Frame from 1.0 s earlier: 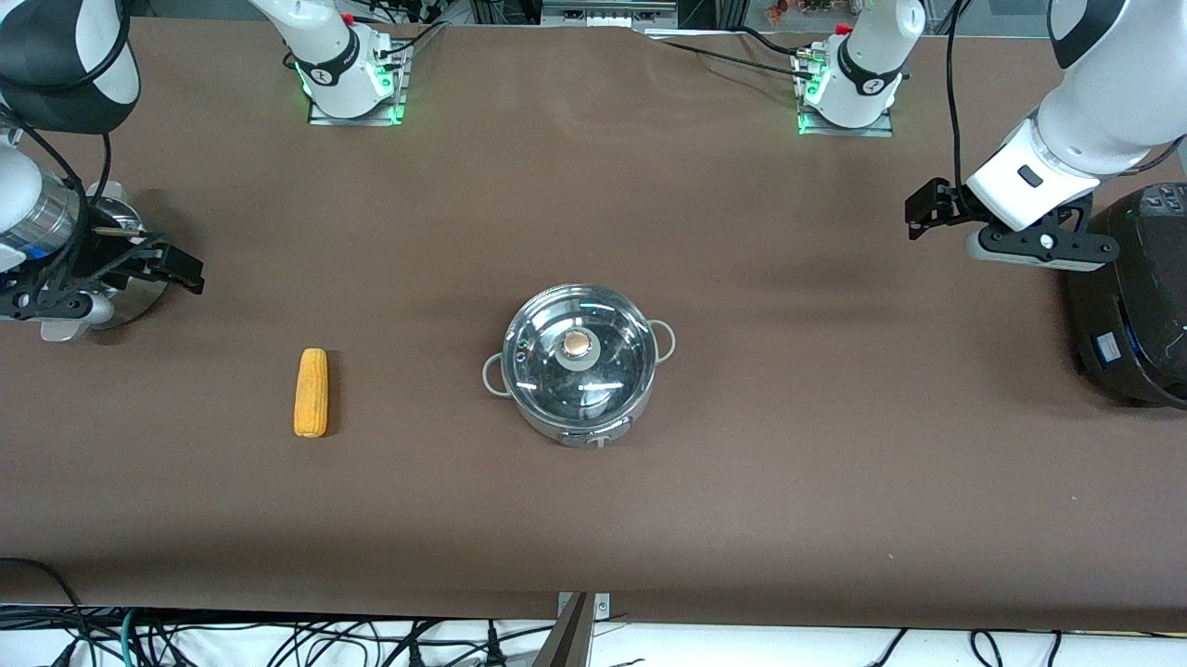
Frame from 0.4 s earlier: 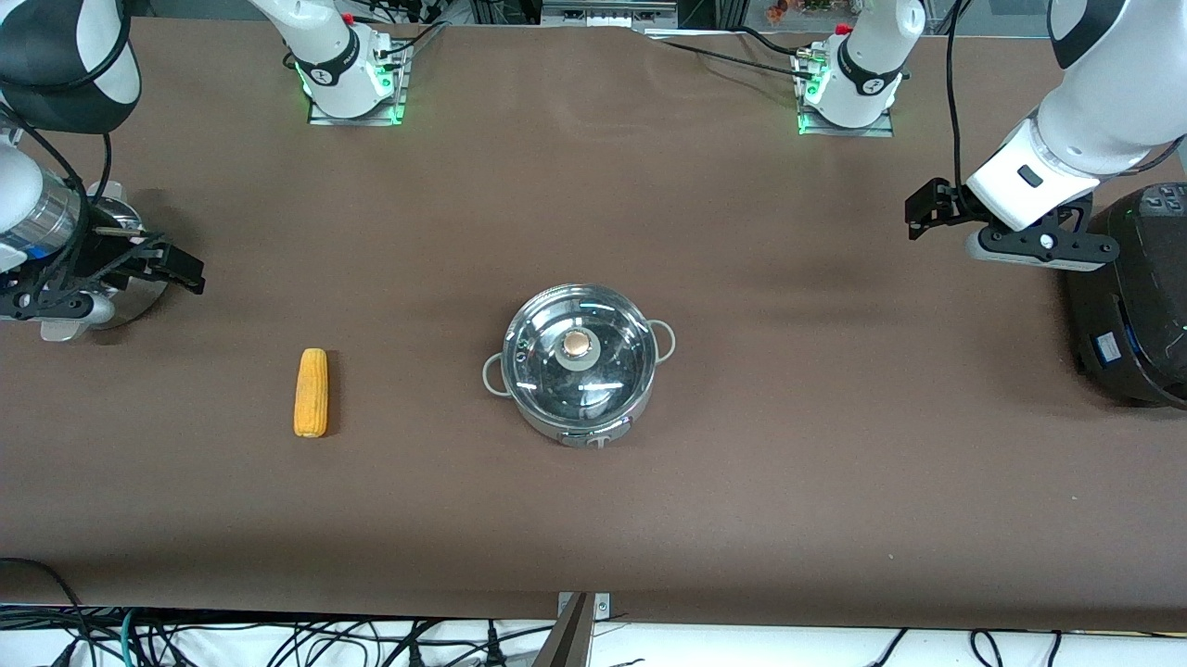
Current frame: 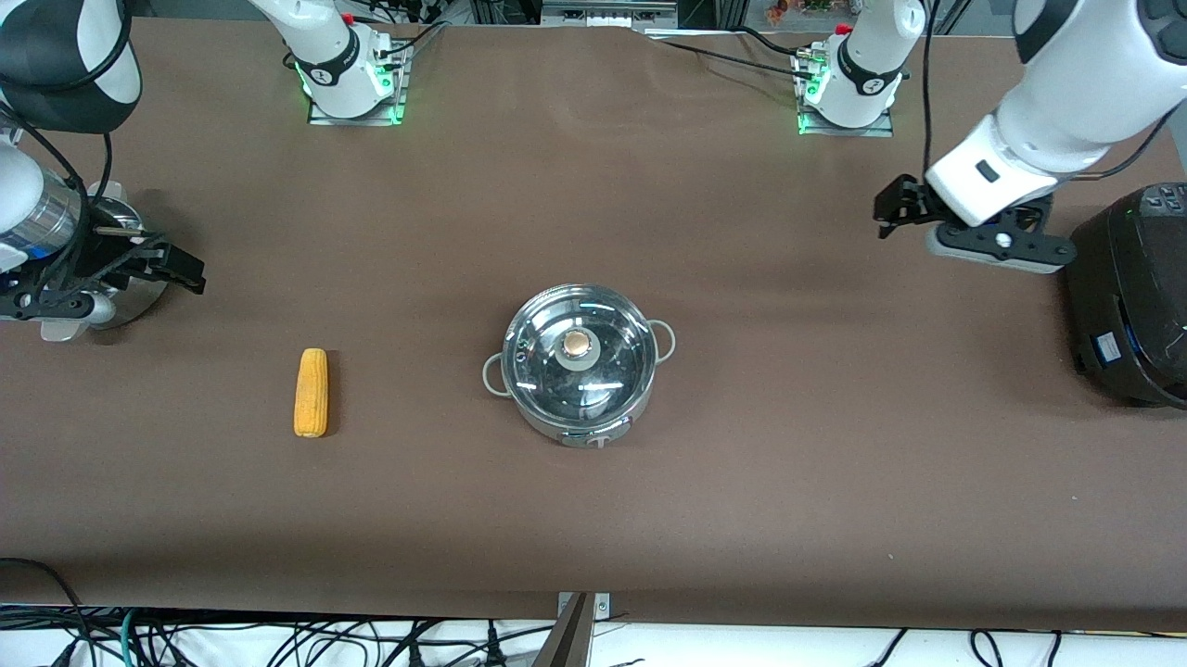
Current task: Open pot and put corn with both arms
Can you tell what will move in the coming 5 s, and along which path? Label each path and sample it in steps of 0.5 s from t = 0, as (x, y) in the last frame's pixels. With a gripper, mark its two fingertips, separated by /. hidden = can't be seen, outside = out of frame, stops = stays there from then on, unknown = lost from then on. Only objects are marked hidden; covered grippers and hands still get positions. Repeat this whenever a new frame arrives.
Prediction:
yellow corn cob: (312, 393) (312, 393) (312, 393) (312, 393) (312, 393) (312, 393) (363, 370) (426, 342) (488, 314) (547, 326) (576, 350)
glass pot lid with knob: (579, 352) (579, 352) (579, 352) (579, 352) (579, 352) (579, 352) (647, 355) (731, 359) (815, 362) (837, 367) (838, 371)
robot's left gripper: (885, 232)/(957, 244) (726, 280)/(794, 294) (587, 337)/(648, 338) (541, 343)/(597, 340) (554, 356)/(598, 353) (558, 355)/(588, 353) (567, 342)/(599, 339) (706, 336)/(740, 337) (809, 359)/(841, 365) (837, 364)/(865, 373) (837, 335)/(892, 351)
robot's right gripper: (129, 284)/(198, 288) (128, 284)/(198, 287) (141, 294)/(208, 298) (232, 378)/(287, 379) (262, 399)/(312, 399) (273, 406)/(322, 407) (286, 411)/(327, 411) (289, 382)/(314, 382) (444, 330)/(463, 334) (557, 350)/(574, 354) (557, 364)/(579, 369)

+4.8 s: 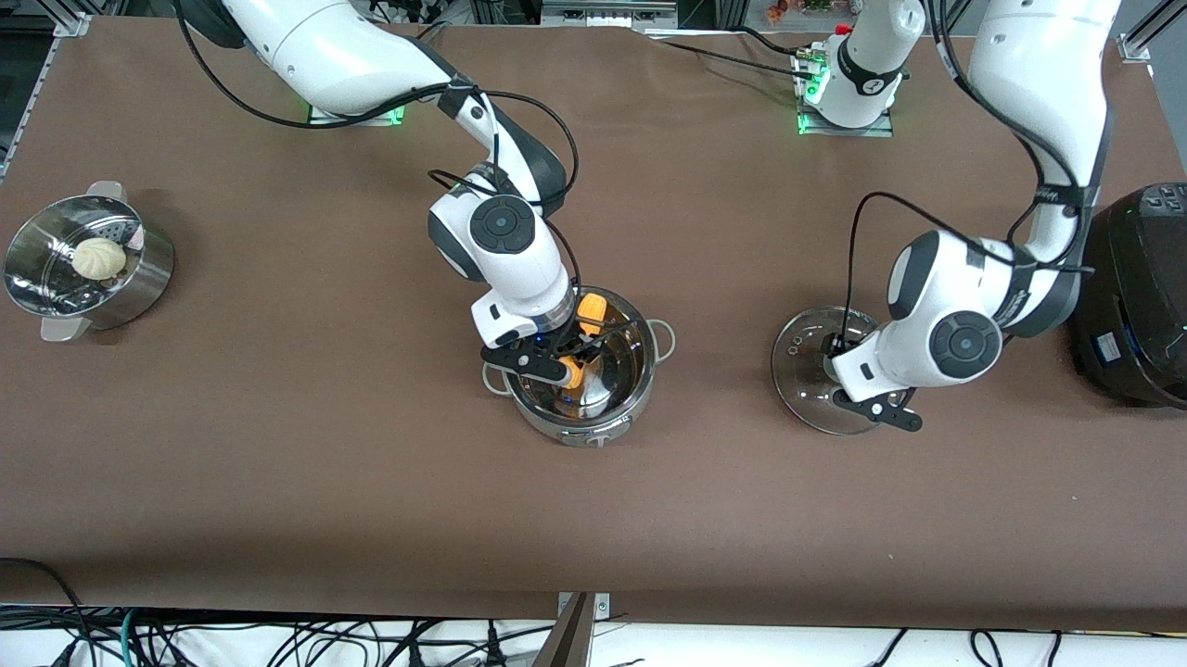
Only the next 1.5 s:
yellow corn cob: (582, 341) (567, 363) stops
robot's left gripper: (834, 353)/(876, 367) (880, 289)/(947, 300) (940, 217)/(1015, 222) (961, 222)/(1036, 225)
robot's right gripper: (563, 359)/(579, 363) (529, 358)/(574, 369) (361, 339)/(428, 341) (189, 338)/(259, 346)

